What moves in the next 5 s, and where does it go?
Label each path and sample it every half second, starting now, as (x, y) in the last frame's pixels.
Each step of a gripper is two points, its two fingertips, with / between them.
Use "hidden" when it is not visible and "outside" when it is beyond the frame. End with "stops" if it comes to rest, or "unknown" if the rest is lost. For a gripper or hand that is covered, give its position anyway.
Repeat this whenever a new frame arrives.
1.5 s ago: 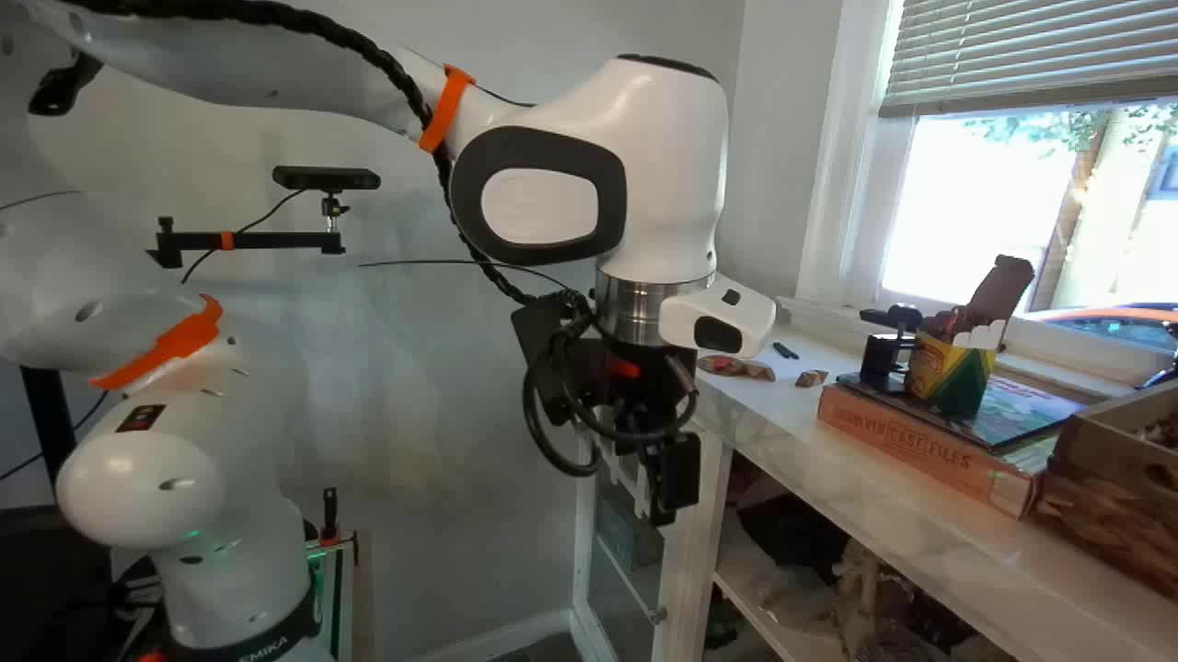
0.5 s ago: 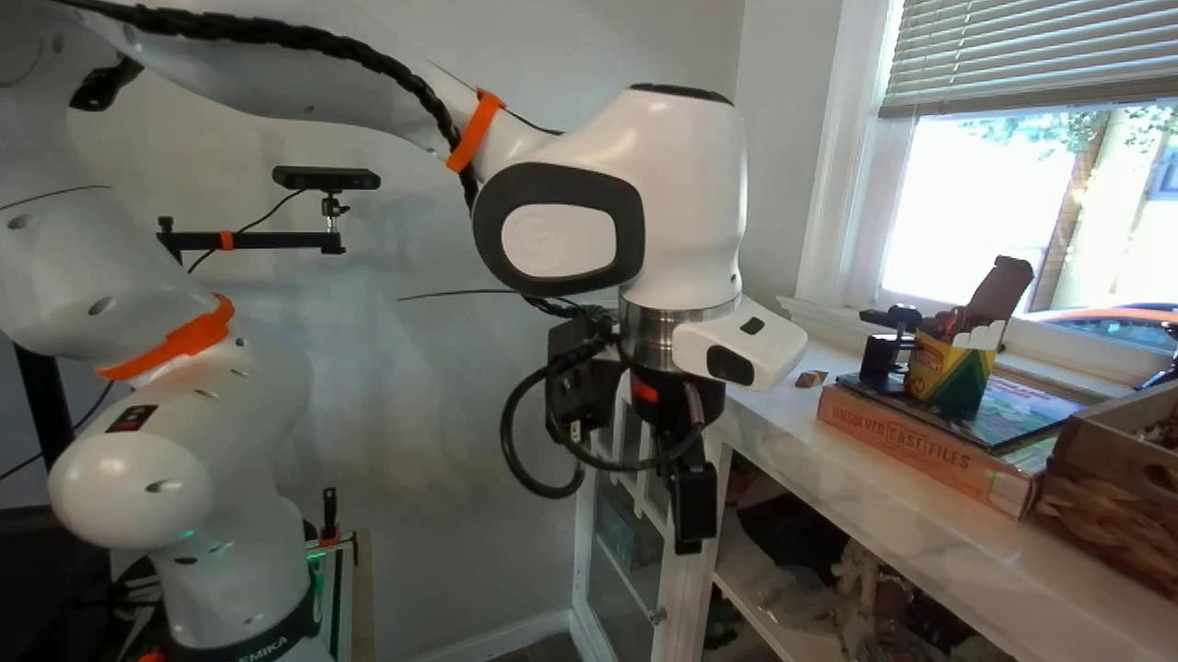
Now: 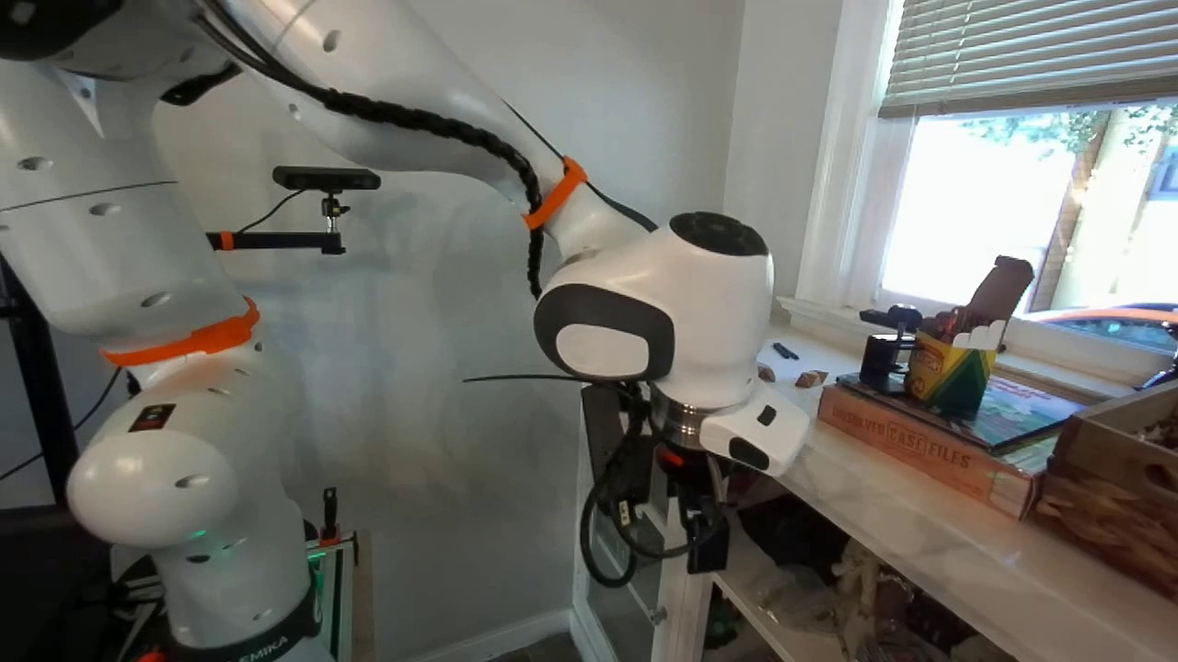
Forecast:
gripper: (696, 569)/(674, 499) (688, 580)/(663, 513) (689, 579)/(664, 512) (703, 582)/(666, 523) (732, 593)/(683, 546) (737, 582)/(704, 524) (726, 628)/(703, 560) (733, 641)/(711, 572) (748, 658)/(734, 586) (751, 656)/(744, 588) (757, 660)/(749, 594)

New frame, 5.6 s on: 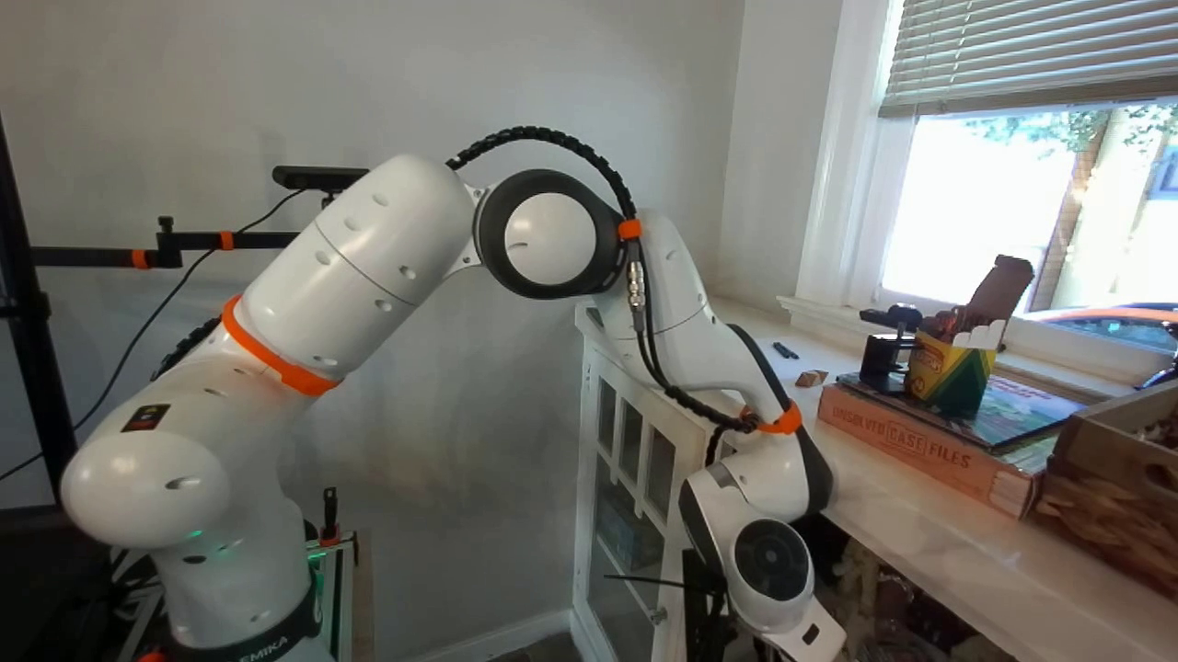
gripper: (763, 659)/(754, 593) (766, 636)/(752, 573) (753, 627)/(735, 567) (758, 639)/(736, 581) (765, 635)/(737, 580) (771, 631)/(740, 580) (784, 632)/(751, 581) (789, 630)/(762, 590) (785, 620)/(779, 610) (786, 619)/(784, 616) (791, 630)/(789, 626)

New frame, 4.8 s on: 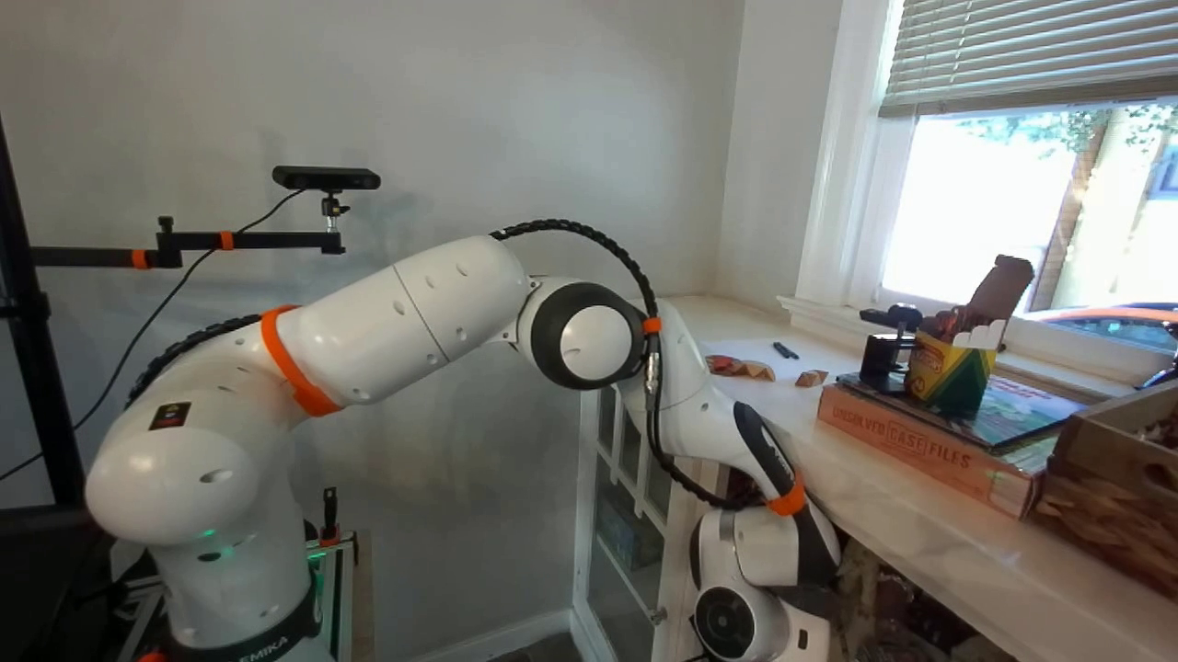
clear plastic bag: hidden hidden hidden hidden hidden hidden hidden hidden hidden (718, 618) (692, 612)
gripper: (790, 625)/(788, 622) (795, 638)/(792, 632) outside/(797, 624) outside/(795, 617) (829, 657)/(793, 603) (822, 629)/(804, 607) (799, 608)/(798, 608) (777, 592)/(777, 592) (760, 596)/(760, 596) (752, 586)/(752, 586) (733, 569)/(733, 569)

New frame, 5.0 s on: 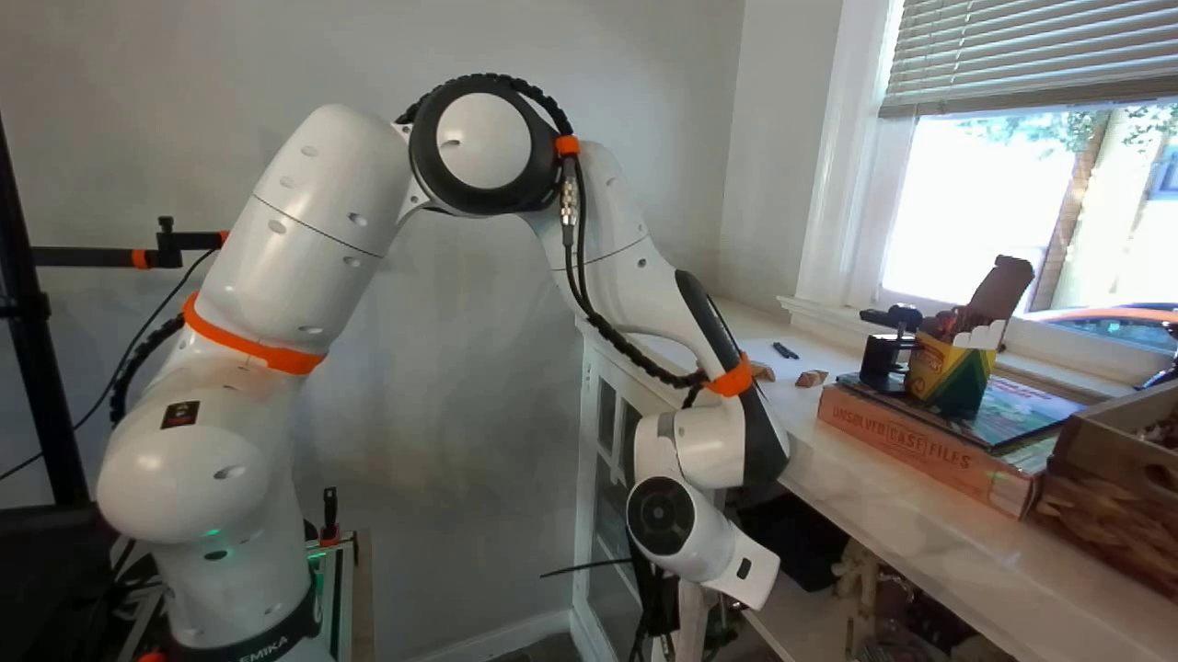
clear plastic bag: (692, 612) (680, 593) (677, 568) (680, 532) (695, 482) (716, 437) (736, 410) (760, 386) hidden hidden hidden
gripper: (733, 569)/(733, 569) (700, 561)/(700, 561) (678, 543)/(677, 543) (666, 517)/(666, 516) (686, 468)/(686, 467) (706, 427)/(706, 427) (736, 396)/(735, 396) (761, 356)/(760, 355) (781, 336)/(780, 336) (803, 329)/(803, 329) (804, 349)/(804, 349)

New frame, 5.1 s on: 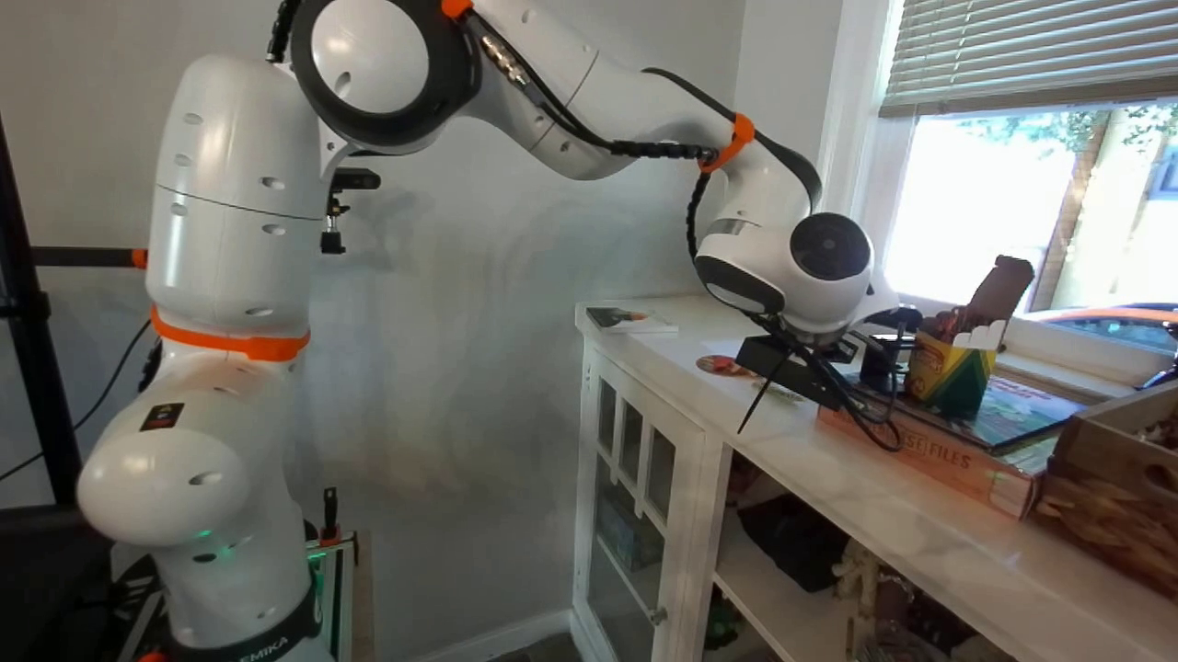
gripper: (803, 356)/(803, 356) (805, 362)/(794, 357) (821, 363)/(780, 344) (823, 381)/(771, 352) (818, 387)/(772, 353) (805, 399)/(763, 362) (799, 405)/(759, 367) (792, 396)/(768, 374) (787, 385)/(786, 384) (798, 377)/(798, 377) (807, 358)/(806, 358)

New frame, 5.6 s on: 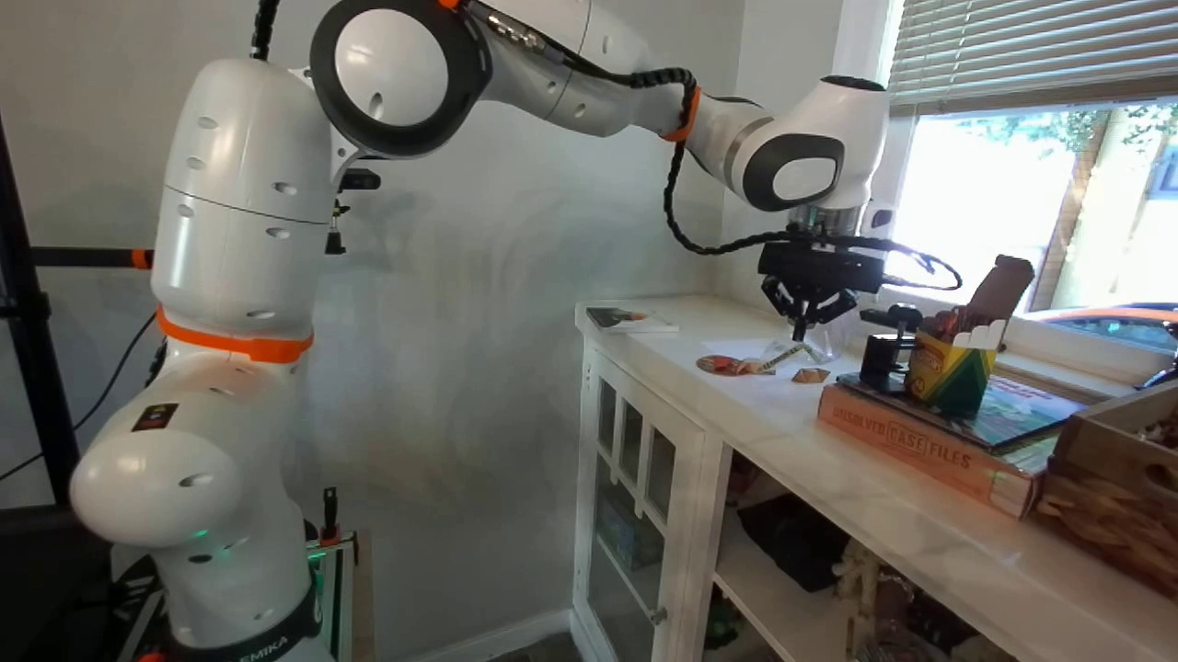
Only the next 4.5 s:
clear plastic bag: (797, 346) (801, 342) (812, 348) (814, 343) (815, 338) (815, 338) (817, 325) (818, 310) (829, 312) (837, 309)
gripper: (800, 341)/(799, 341) (810, 337)/(809, 337) (825, 340)/(824, 340) (840, 339)/(839, 339) (839, 335)/(838, 335) (839, 334)/(838, 334) (847, 311)/(846, 311) (835, 297)/(835, 297) (849, 294)/(849, 294) (849, 293)/(849, 293)

